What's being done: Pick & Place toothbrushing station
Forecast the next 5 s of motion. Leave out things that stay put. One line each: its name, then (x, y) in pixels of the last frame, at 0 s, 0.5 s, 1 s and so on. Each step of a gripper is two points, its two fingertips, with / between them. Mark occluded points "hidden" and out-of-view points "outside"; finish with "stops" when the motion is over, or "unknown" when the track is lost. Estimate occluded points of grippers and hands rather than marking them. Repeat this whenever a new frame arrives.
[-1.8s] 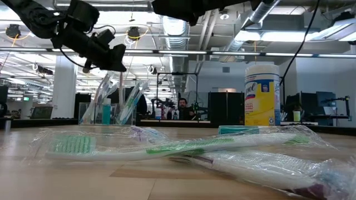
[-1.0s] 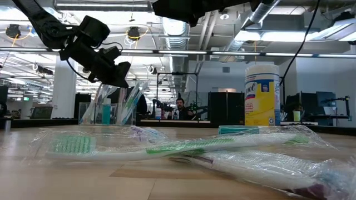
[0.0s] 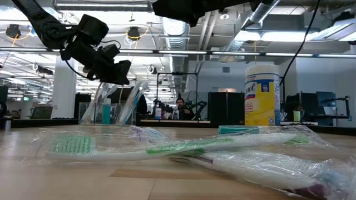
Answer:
wrapped green toothbrush: (177, 146) (177, 146) (177, 146) (177, 146) (177, 146) (177, 146) (169, 146) (161, 147) (154, 137) (154, 90) (149, 51)
robot's left gripper: (123, 83)/(128, 83) (128, 82)/(133, 82) (143, 79)/(145, 76) (149, 74)/(150, 70) (149, 73)/(150, 70) (149, 73)/(150, 70) (149, 73)/(150, 69) (149, 73)/(150, 70) (149, 73)/(150, 69) (149, 73)/(150, 70) (147, 76)/(148, 73)
robot's right gripper: (153, 6)/(155, 11) (153, 6)/(155, 11) (154, 10)/(155, 15) (162, 15)/(161, 22) (182, 38)/(176, 46) (216, 97)/(202, 103) (231, 106)/(212, 114) (249, 137)/(229, 142) (252, 147)/(245, 148) (240, 133)/(238, 133) (194, 63)/(193, 63)

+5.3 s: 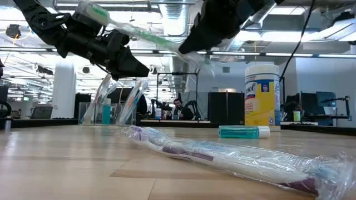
wrapped green toothbrush: (144, 36) (142, 39) (142, 42) (146, 34) (150, 29) (165, 28) (169, 27) stops
robot's left gripper: (148, 75)/(149, 72) (148, 74)/(149, 71) (148, 74)/(149, 71) (148, 73)/(149, 70) (149, 70)/(150, 67) (153, 44)/(153, 40) (152, 28)/(153, 22) (151, 17)/(151, 8) (160, 16)/(160, 7) (163, 17)/(164, 12) (164, 15)/(164, 14)
robot's right gripper: (180, 53)/(180, 53) (167, 53)/(167, 53) (162, 54)/(162, 54) (159, 46)/(159, 46) (159, 40)/(159, 40) (177, 40)/(177, 40) (176, 37)/(176, 37) stops

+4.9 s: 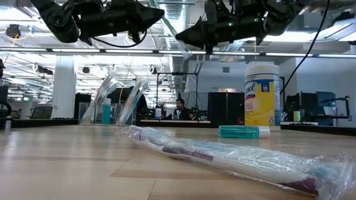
wrapped green toothbrush: (169, 26) (164, 30) (152, 36) (139, 51) (132, 63) (129, 74) (128, 85) (128, 93) (127, 97) stops
robot's left gripper: (164, 15)/(164, 14) (164, 19)/(164, 19) (152, 25)/(152, 25) (138, 40)/(138, 39) (131, 52)/(132, 52) (130, 63)/(130, 63) (131, 74)/(131, 74) (131, 84)/(132, 84) (131, 88)/(131, 88) stops
robot's right gripper: (175, 36)/(176, 37) (176, 40)/(177, 41) stops

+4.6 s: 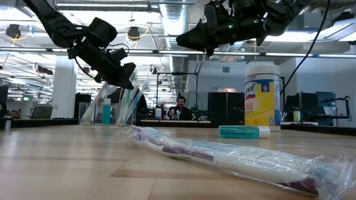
robot's left gripper: (131, 88)/(131, 88) (129, 90)/(129, 90) (129, 88)/(132, 88) (130, 85)/(135, 85) (130, 87)/(137, 85) (133, 82)/(139, 80) (130, 78)/(136, 77) (129, 73)/(132, 70) (134, 65)/(134, 60) (133, 60)/(132, 54) (133, 60)/(132, 55)
robot's right gripper: (176, 40)/(177, 42) (176, 40)/(177, 42) (176, 40)/(177, 42) (176, 40)/(177, 42) (176, 40)/(177, 42) (176, 40)/(177, 42) (176, 42)/(177, 45) (175, 41)/(176, 44) (179, 42)/(178, 47) (189, 56)/(185, 62) (179, 114)/(175, 117)

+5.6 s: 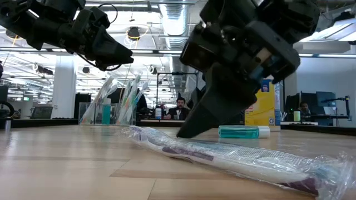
wrapped blue toothbrush: (239, 155) (239, 155) (239, 155) (239, 155) (239, 155) (239, 155) (239, 155) (236, 154) (229, 152) (197, 137) (165, 99)
wrapped purple toothbrush: (229, 162) (229, 163) (229, 163) (229, 163) (229, 163) (229, 163) (229, 163) (223, 163) (208, 163) (192, 162) (192, 162)
robot's right gripper: (183, 134)/(179, 138) (192, 142)/(188, 146) (191, 135)/(188, 141) (192, 124)/(192, 131) (201, 133)/(200, 139) (195, 126)/(196, 134) (201, 131)/(203, 139) (200, 159)/(203, 165) (192, 158)/(194, 160) (168, 136)/(168, 136) (144, 92)/(144, 92)

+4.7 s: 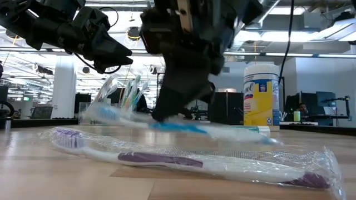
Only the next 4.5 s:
wrapped blue toothbrush: (184, 128) (152, 79) (158, 46) (162, 18) (152, 16) (151, 6) (147, 4) (145, 3) stops
robot's left gripper: (132, 62)/(131, 54) (132, 62)/(131, 54) (130, 66)/(129, 60) (132, 59)/(131, 52) (134, 38)/(130, 28) (134, 10)/outside (132, 2)/outside outside outside outside
robot's right gripper: (158, 121)/(158, 121) (130, 71)/(130, 71) (140, 25)/(140, 25) (148, 7)/(148, 7) (139, 4)/(139, 4) outside outside outside outside outside

